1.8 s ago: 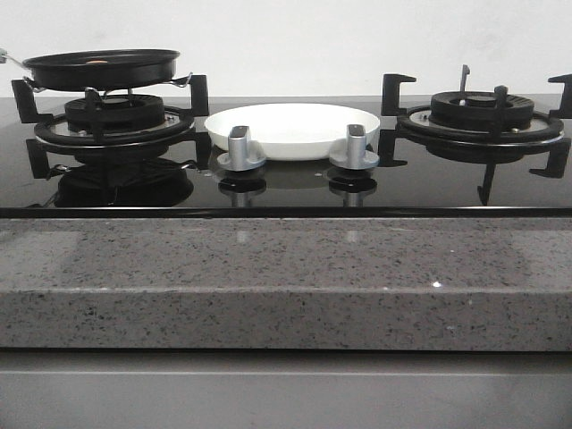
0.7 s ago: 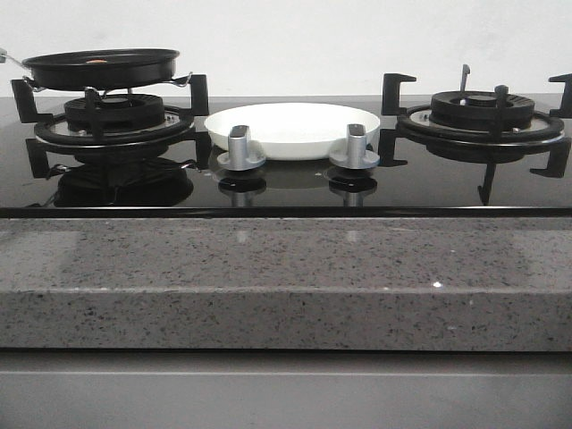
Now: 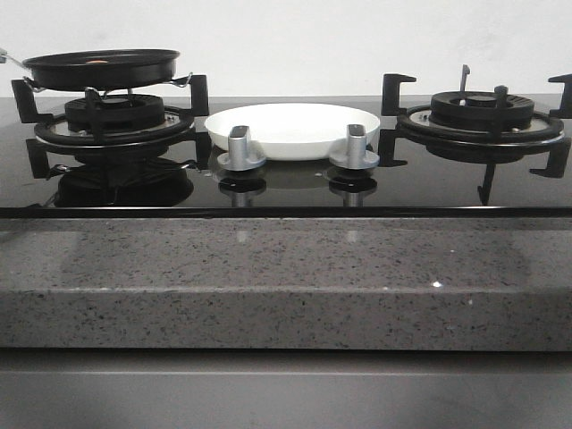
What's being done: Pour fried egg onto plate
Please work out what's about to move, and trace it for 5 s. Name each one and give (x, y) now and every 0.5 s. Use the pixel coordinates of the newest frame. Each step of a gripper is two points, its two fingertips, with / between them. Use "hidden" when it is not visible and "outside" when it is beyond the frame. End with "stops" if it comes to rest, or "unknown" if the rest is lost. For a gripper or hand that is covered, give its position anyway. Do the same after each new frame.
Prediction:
white plate: (292, 131) (292, 131) (292, 131) (292, 131) (292, 131) (292, 131) (292, 130) (282, 82) (271, 33) (287, 79) (291, 134)
right gripper: outside outside outside outside outside outside (363, 131)/(380, 134) (364, 77)/(376, 80) (365, 24)/(373, 26) (393, 66)/(402, 69) (390, 120)/(399, 123)

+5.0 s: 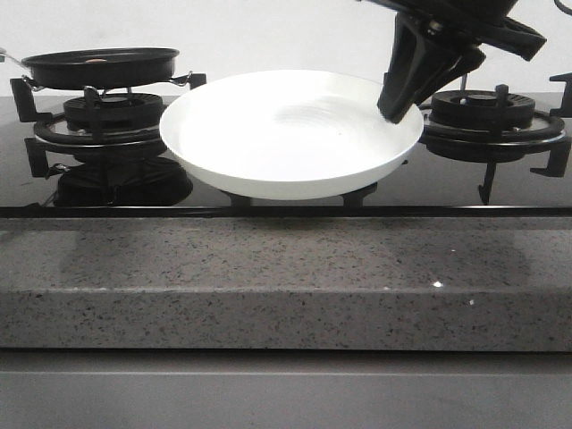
black frying pan: (100, 69) (100, 69) (100, 69) (100, 69) (102, 67) (104, 65) (108, 60) (119, 20) (194, 4) (242, 17) (257, 21)
fried egg: (95, 67) (95, 67) (95, 67) (95, 67) (95, 66) (95, 64) (96, 60) (102, 19) (182, 2) (242, 24) (266, 34)

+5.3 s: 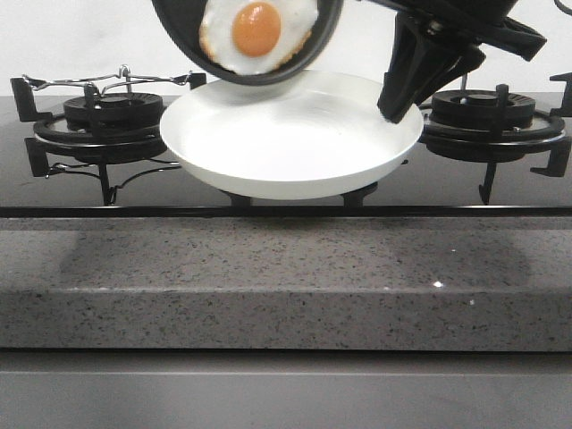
black frying pan: (247, 14) (242, 5) (190, 26) (137, 46) (105, 62) (106, 67) stops
fried egg: (258, 24) (288, 116) (288, 116) (288, 116) (288, 116) (288, 116) (288, 116) (288, 116) (288, 116) (288, 116) (287, 105)
right gripper: (390, 120)/(399, 123) (390, 123)/(399, 127) (390, 123)/(399, 127) (390, 123)/(399, 127) (390, 123)/(399, 127) (390, 123)/(399, 127) (390, 123)/(399, 127) (390, 123)/(399, 127) (390, 123)/(399, 127) (390, 123)/(399, 127) (379, 111)/(387, 115)

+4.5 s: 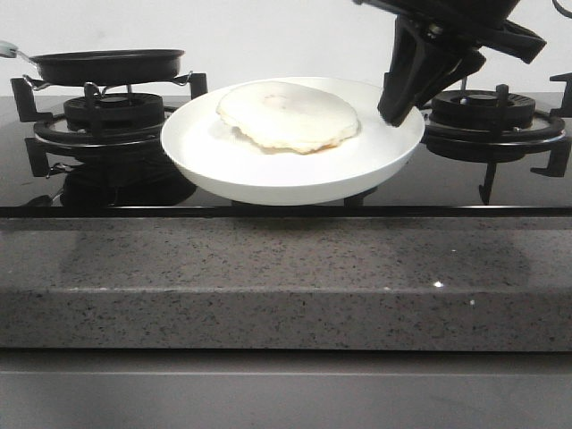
white plate: (293, 140) (291, 126) (289, 111) (291, 104) (298, 118) (295, 127) stops
fried egg: (288, 116) (287, 105) (287, 94) (291, 90) (297, 105) (295, 116) stops
right gripper: (390, 123)/(399, 127) (379, 111)/(387, 115) (368, 100)/(376, 103) (363, 96)/(370, 98) outside outside outside outside outside outside outside

